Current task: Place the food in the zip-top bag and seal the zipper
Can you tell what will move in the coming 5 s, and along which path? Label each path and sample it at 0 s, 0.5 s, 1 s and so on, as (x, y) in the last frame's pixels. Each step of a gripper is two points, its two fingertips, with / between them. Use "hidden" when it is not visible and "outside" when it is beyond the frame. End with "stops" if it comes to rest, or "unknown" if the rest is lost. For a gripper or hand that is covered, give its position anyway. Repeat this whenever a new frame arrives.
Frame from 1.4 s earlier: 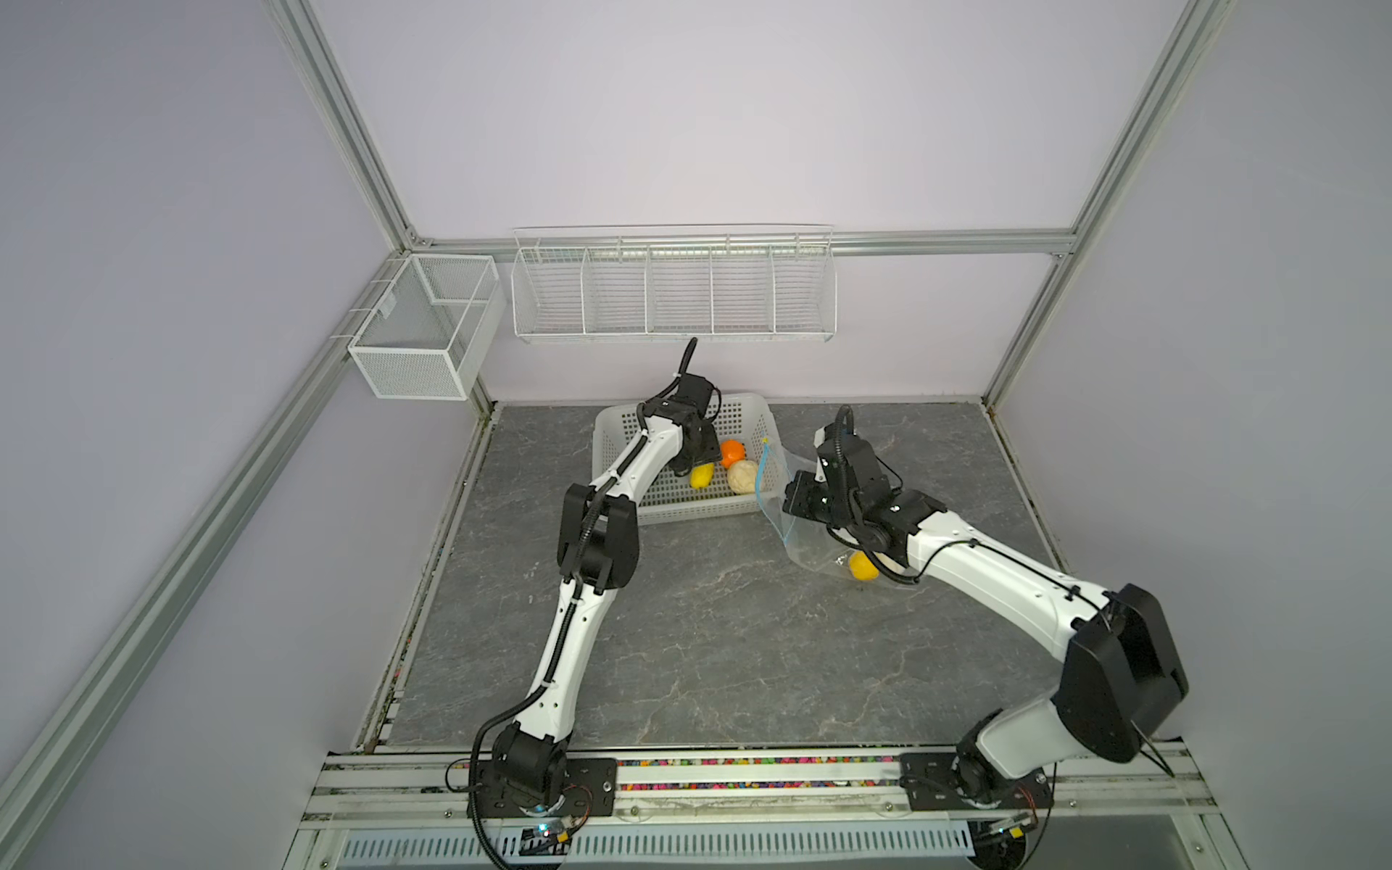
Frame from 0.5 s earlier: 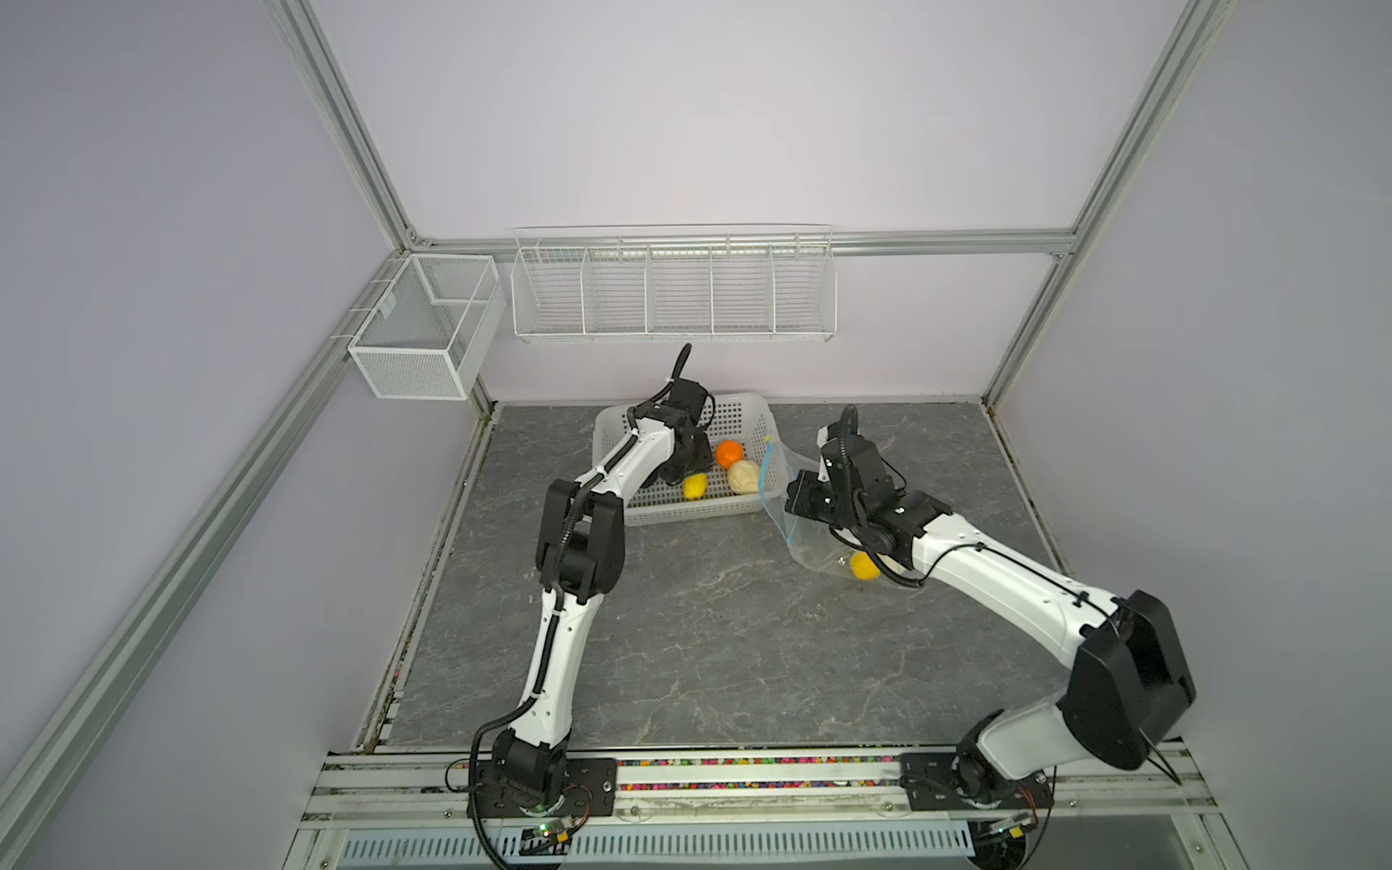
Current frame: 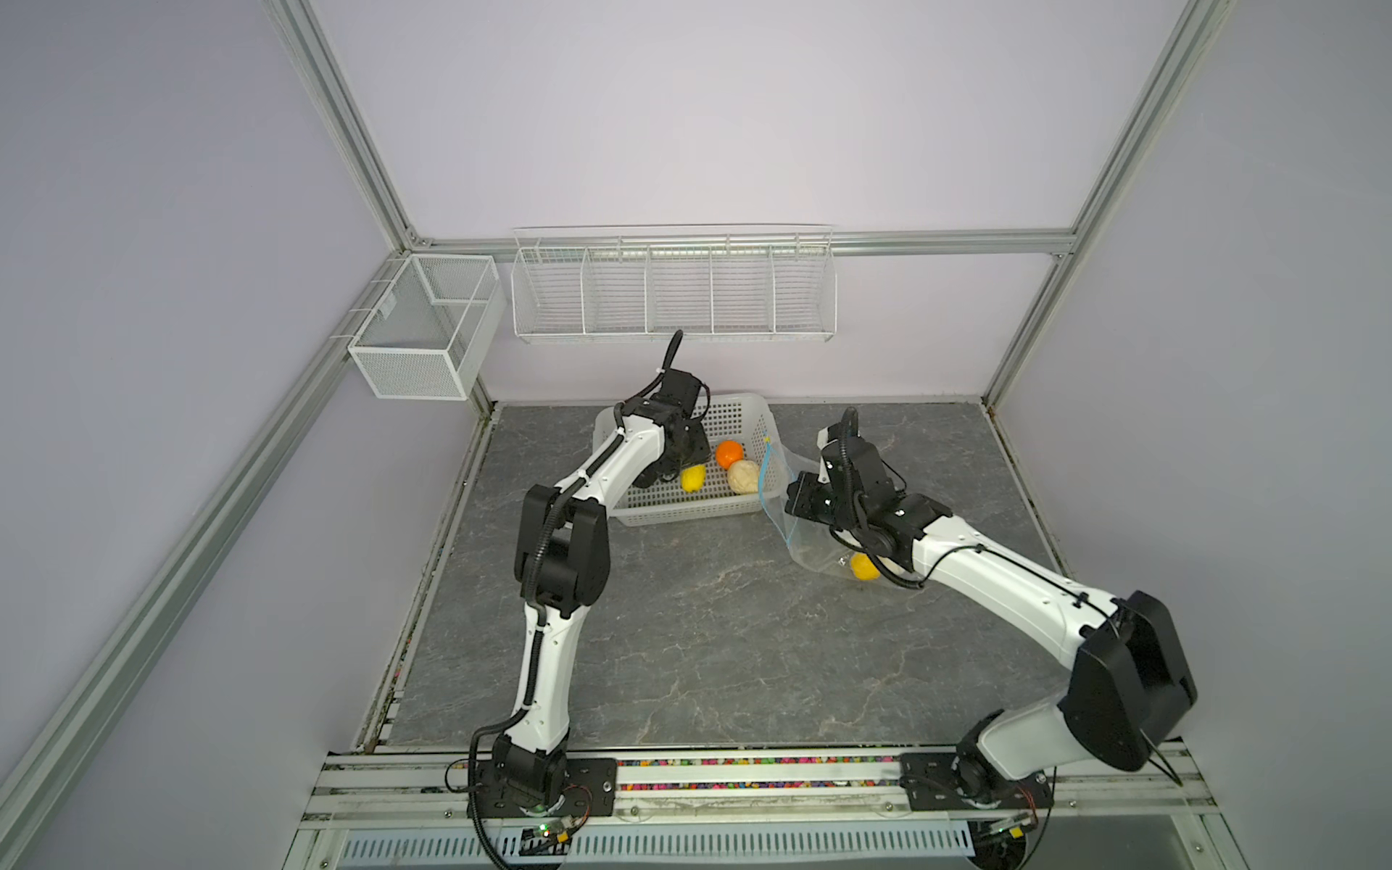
yellow corn cob: (692, 463) (711, 457) (730, 452) (745, 446) (750, 444) (750, 445) (750, 448) (754, 453) (769, 484) (798, 518) (807, 528)
round yellow lemon: (863, 565) (863, 565) (862, 565) (858, 565) (849, 562) (841, 562) (832, 563) stops
left gripper: (679, 463)/(707, 461) (702, 460)/(724, 453) (725, 457)/(740, 444) (743, 454)/(755, 438) (748, 452)/(761, 435) (748, 454)/(761, 437) (748, 458)/(761, 441) (752, 466)/(765, 447) (753, 477)/(770, 451) (749, 481)/(767, 449) (724, 475)/(746, 449)
right gripper: (785, 502)/(790, 507) (782, 501)/(786, 505) (778, 499)/(783, 503) (777, 492)/(782, 496) (778, 479)/(782, 484) (776, 471)/(780, 475) stops

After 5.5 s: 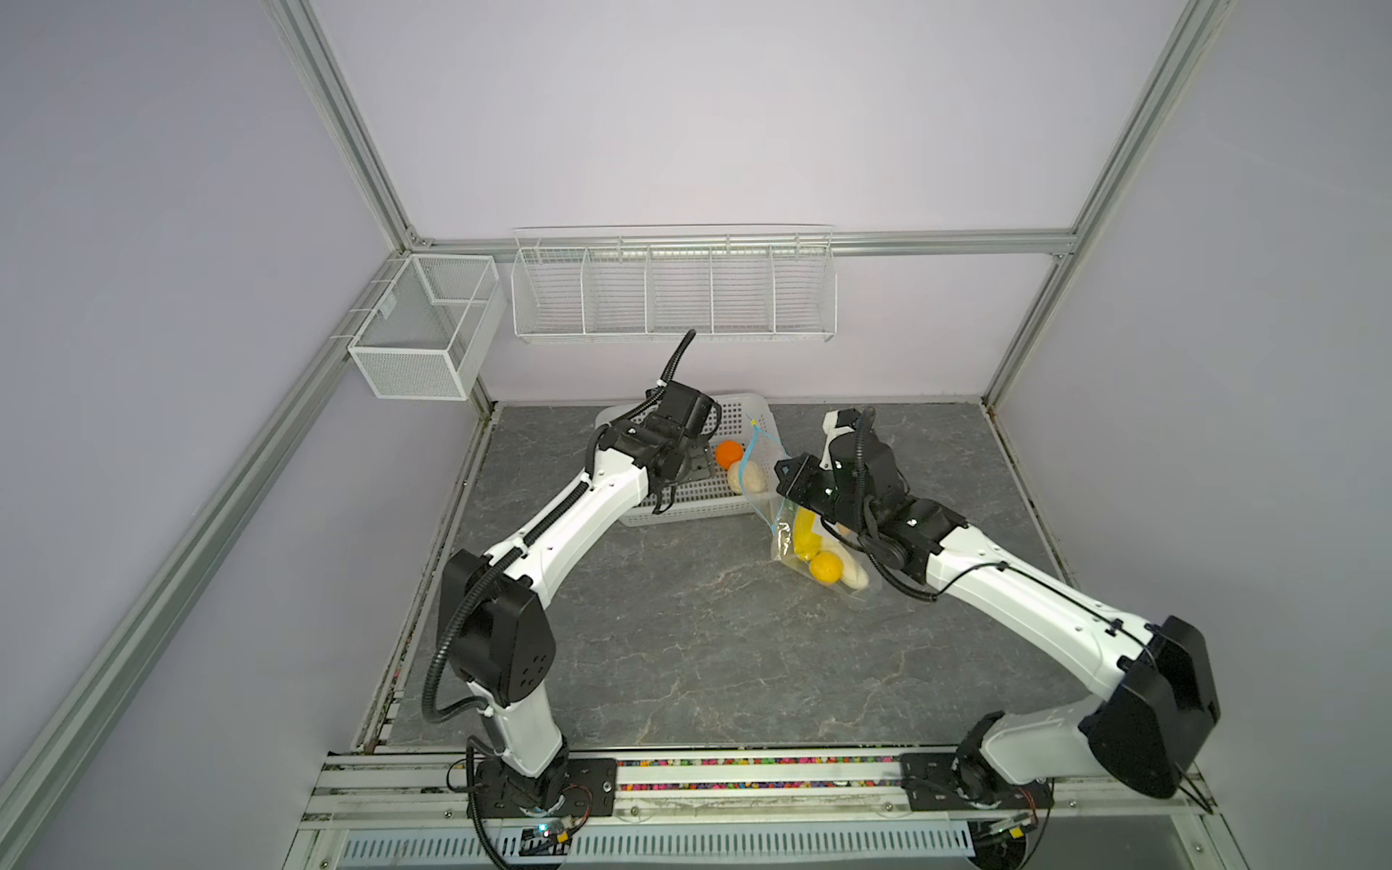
dark avocado: hidden (646, 474) (646, 474) (646, 475) (648, 477) (648, 478) (651, 480) (657, 482) (675, 475) (717, 464) (746, 465)
left gripper: (681, 472)/(713, 463) (657, 465)/(692, 455) (639, 472)/(679, 461) (631, 473)/(673, 462) (633, 477)/(673, 467) (634, 478)/(667, 473) (638, 480)/(668, 475) (644, 484)/(673, 476) (666, 481)/(689, 465) (711, 473)/(731, 451) (741, 474)/(761, 452)

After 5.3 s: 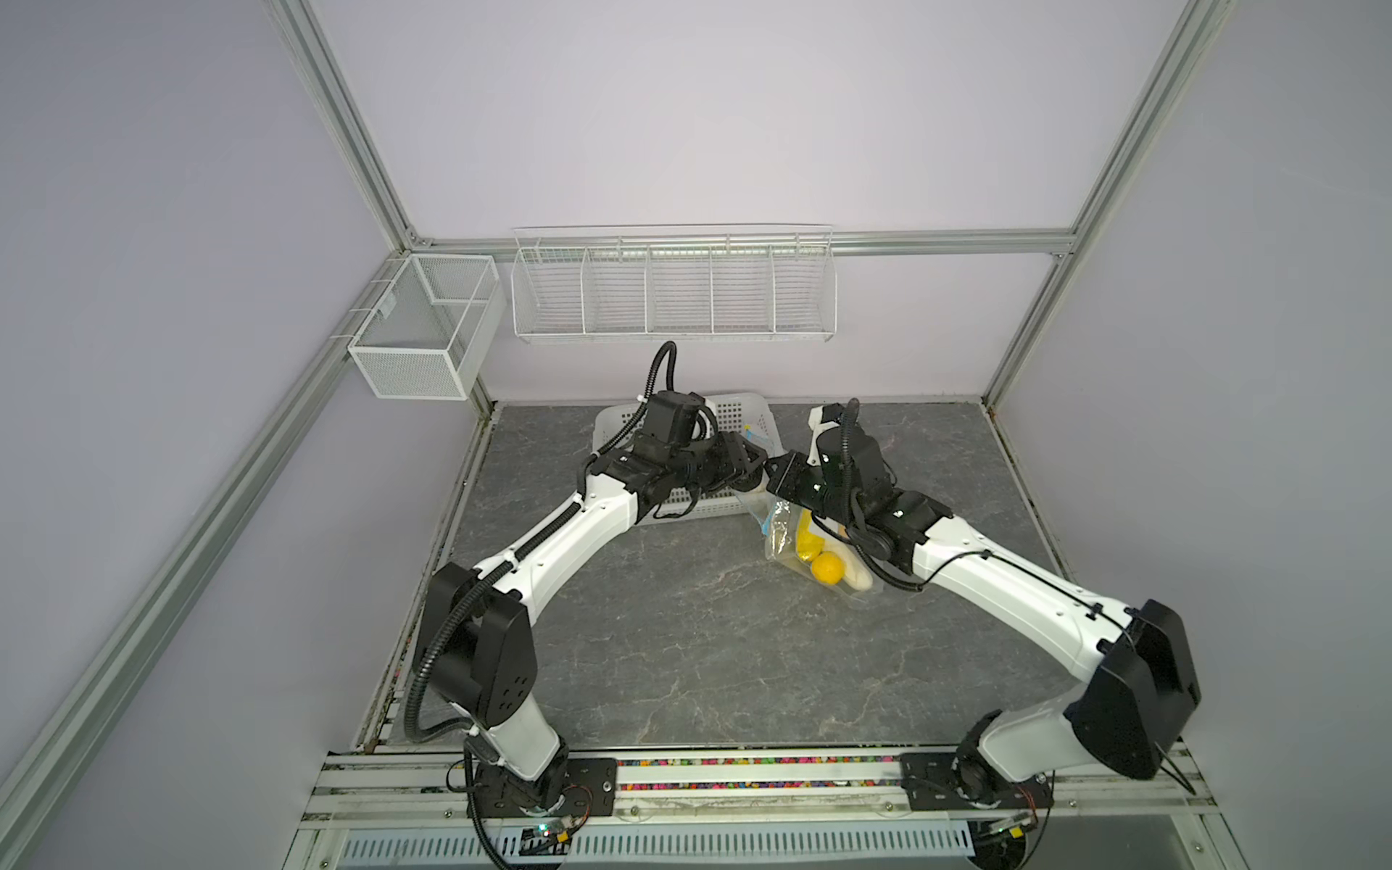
dark avocado: (748, 474) (742, 481) (741, 483) (745, 483) (767, 507) (785, 531) (785, 534) (789, 537) (790, 537) (786, 534) (783, 519)
left gripper: (744, 483)/(763, 461) (737, 489)/(757, 468) (737, 492)/(756, 469) (743, 493)/(759, 466) (748, 494)/(761, 462) (748, 490)/(761, 458) (713, 475)/(728, 445) (687, 468)/(706, 443) (685, 468)/(706, 445) (689, 464)/(714, 448) (709, 465)/(740, 453)
right gripper: (763, 465)/(768, 470) (761, 465)/(766, 470) (761, 463)/(766, 467) (761, 461)/(766, 465) (761, 459)/(766, 463) (761, 459)/(766, 463) (763, 468)/(767, 472) (774, 477)/(778, 481) (780, 482)/(784, 486) (788, 485)/(792, 489) (803, 482)/(808, 486)

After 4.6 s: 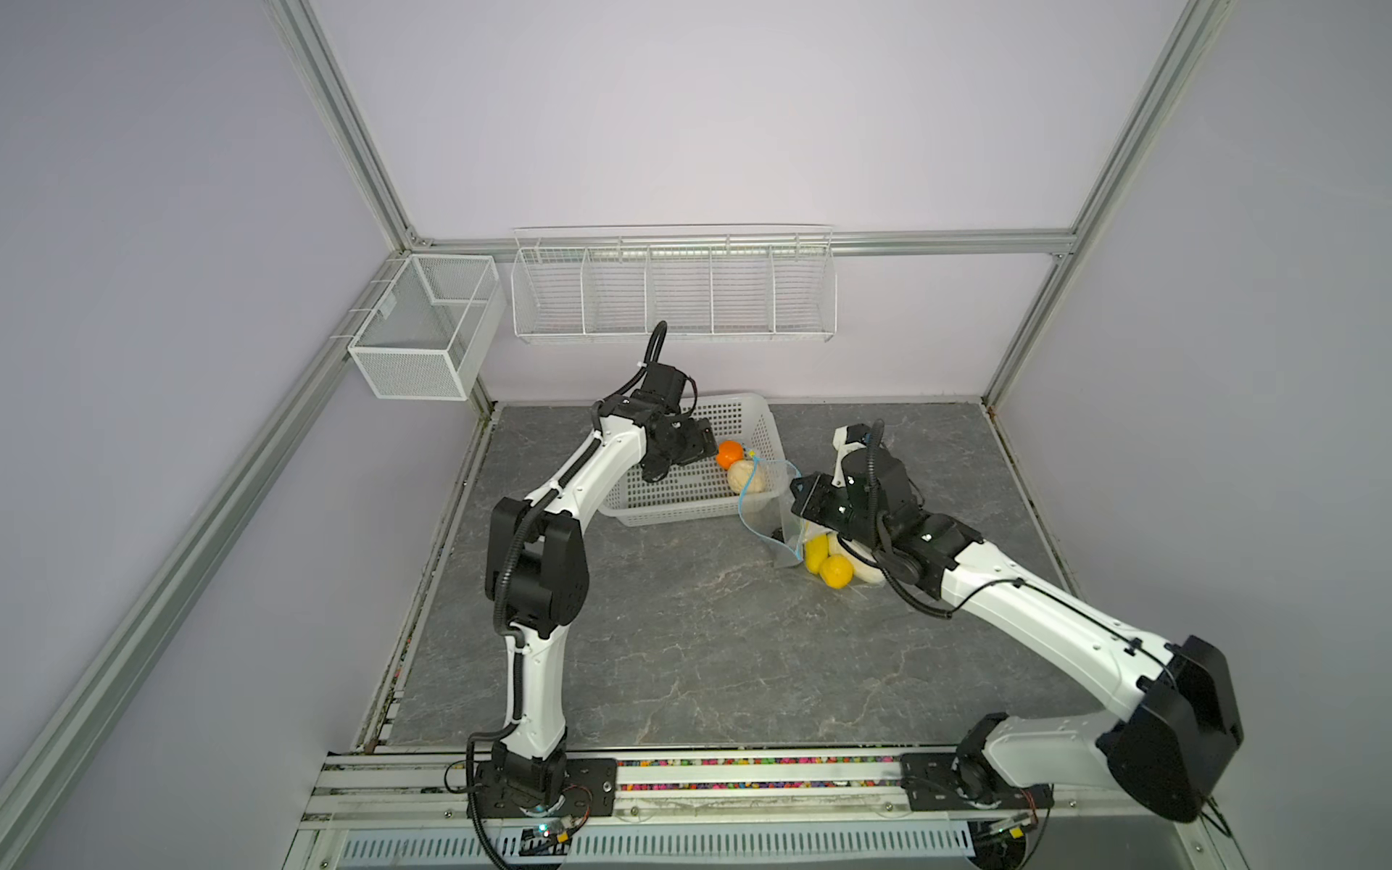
round beige bun: (744, 476) (744, 476) (744, 476) (741, 477) (738, 478) (705, 483) (692, 485) (687, 487) (689, 471) (688, 454) (717, 455)
left gripper: (689, 463)/(716, 448) (713, 465)/(746, 455) (729, 476)/(766, 465) (725, 478)/(762, 470) (721, 480)/(758, 475) (689, 483)/(724, 478) (676, 485)/(713, 481) (672, 487)/(709, 485) (674, 471)/(709, 467) (673, 457)/(707, 449) (702, 460)/(735, 451)

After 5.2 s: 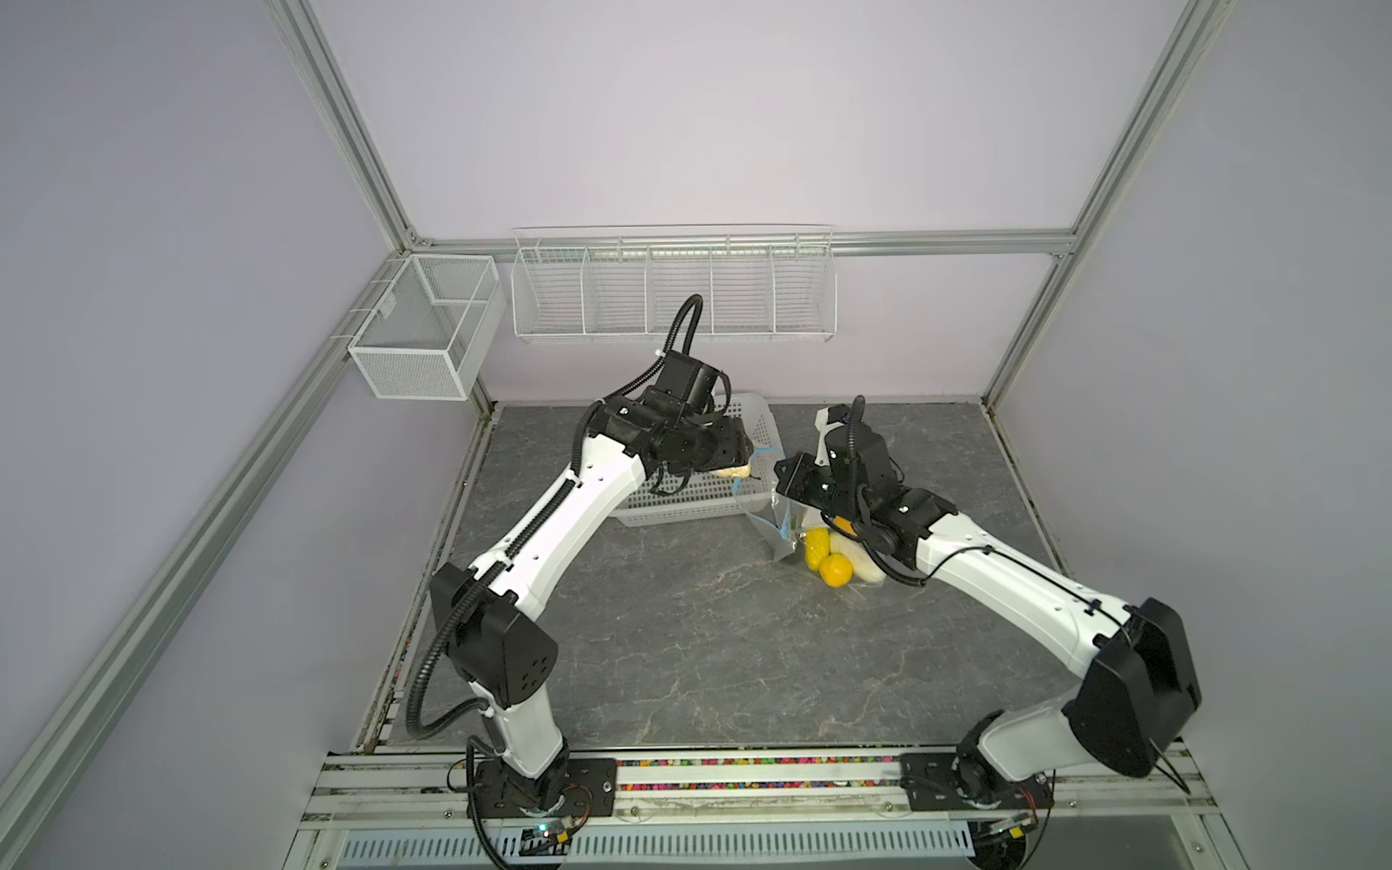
round beige bun: (731, 463) (745, 477) (759, 490) (758, 495) (754, 505) (750, 507) (750, 507) (772, 514) stops
left gripper: (716, 468)/(750, 459) (730, 480)/(763, 471) (744, 492)/(774, 483) (743, 497)/(774, 488) (738, 505)/(772, 498) (732, 505)/(773, 498) (731, 505)/(774, 497) (742, 500)/(779, 486) (745, 498)/(772, 479) (741, 499)/(759, 479) (736, 504)/(746, 494)

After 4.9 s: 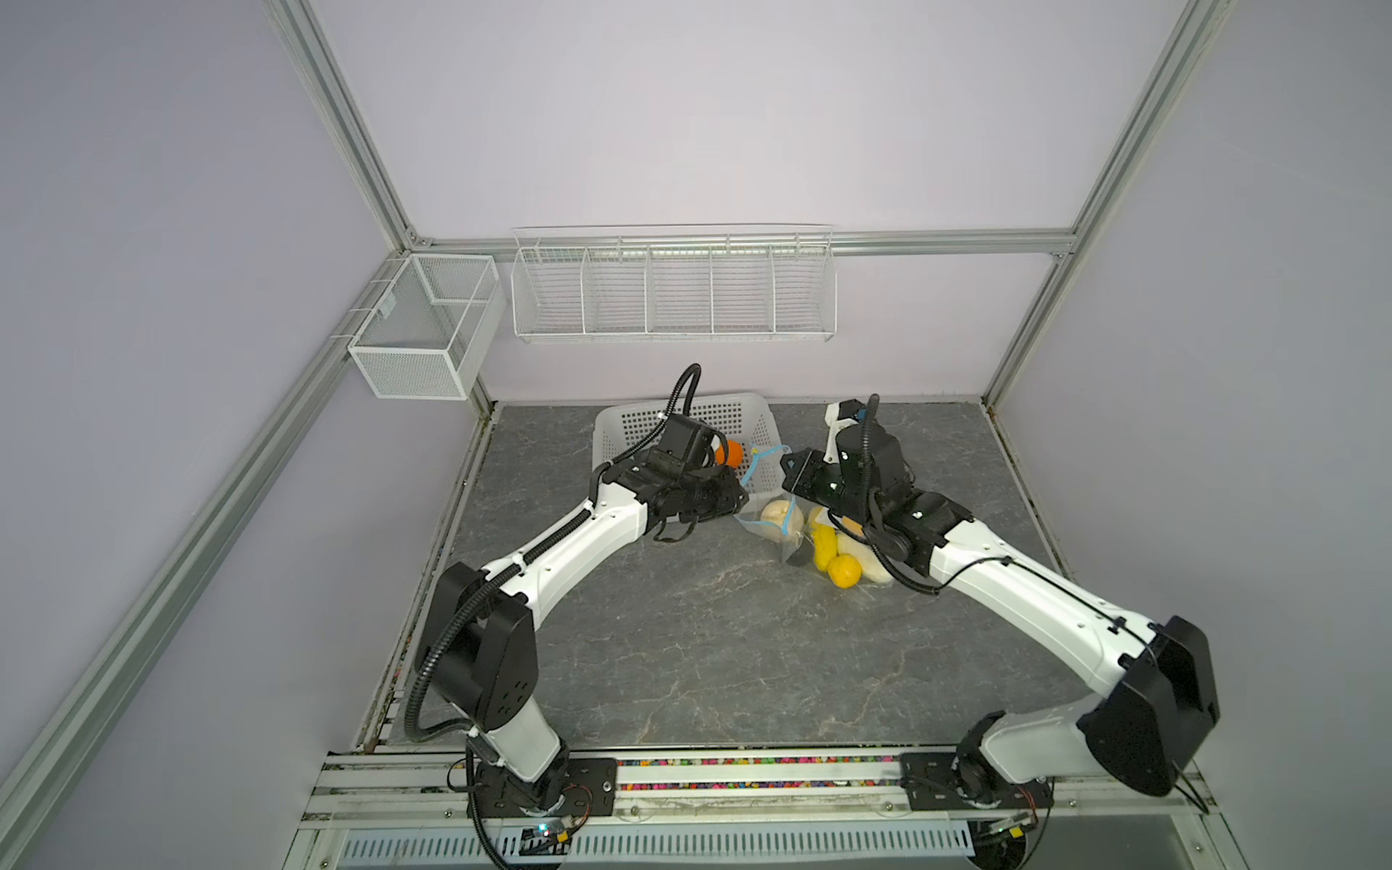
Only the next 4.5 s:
clear zip-top bag with blue zipper: (813, 522) (816, 517) (818, 505) (830, 512) (842, 519) (849, 524) (846, 525) stops
yellow corn cob: (824, 544) (820, 544) (808, 546) (823, 546) (841, 546) (852, 547) (852, 551) stops
dark avocado: (800, 550) (800, 550) hidden hidden hidden (841, 568) (837, 569) stops
round beige bun: (781, 518) (794, 514) (822, 509) (846, 521) (870, 535) (883, 544) (877, 545) (872, 545) stops
round yellow lemon: (844, 570) (836, 569) (815, 568) (832, 575) (852, 584) stops
long white radish: (866, 559) (857, 561) (834, 565) (853, 571) (875, 577) stops
left gripper: (735, 505)/(746, 494) (751, 491)/(758, 485) (785, 463)/(792, 456) (780, 468)/(790, 455) (773, 476)/(786, 456) (762, 479)/(780, 457) (747, 475)/(769, 459) (731, 471)/(759, 460) (720, 468)/(753, 461) (720, 466)/(749, 461)
right gripper: (781, 459)/(785, 463) (798, 456)/(803, 460) (837, 449)/(841, 453) (842, 452)/(846, 456) (844, 456)/(849, 460) (844, 459)/(848, 463) (838, 459)/(843, 463) (833, 459)/(837, 463) stops

